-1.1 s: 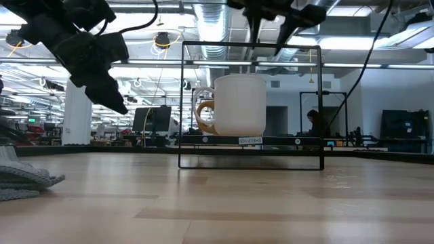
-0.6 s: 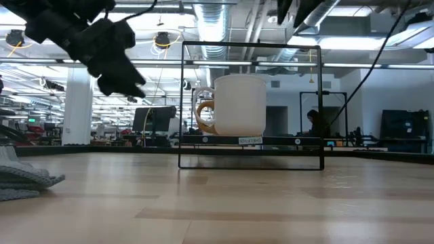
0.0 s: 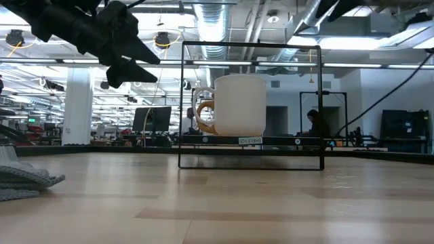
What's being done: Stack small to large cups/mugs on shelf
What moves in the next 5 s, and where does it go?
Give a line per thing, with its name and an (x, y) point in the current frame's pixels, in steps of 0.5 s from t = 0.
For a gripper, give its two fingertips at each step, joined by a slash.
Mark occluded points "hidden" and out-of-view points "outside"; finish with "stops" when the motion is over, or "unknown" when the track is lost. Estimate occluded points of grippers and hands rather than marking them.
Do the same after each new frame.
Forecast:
robot's left gripper: (158, 79)/(160, 63) (161, 72)/(167, 60) (158, 67)/(166, 60) (151, 72)/(160, 67) (138, 61)/(147, 55) (125, 65)/(134, 56) (119, 84)/(127, 74) (116, 90)/(125, 82) (117, 91)/(126, 83) (111, 78)/(119, 70) (114, 86)/(121, 77)
robot's right gripper: (317, 18)/(330, 21) (319, 42)/(329, 47) (334, 45)/(342, 52) (334, 61)/(344, 68) (335, 69)/(345, 76) (335, 69)/(345, 76) (335, 70)/(344, 77) (334, 76)/(343, 84) (339, 71)/(348, 80) (338, 75)/(347, 83) (338, 81)/(347, 89)

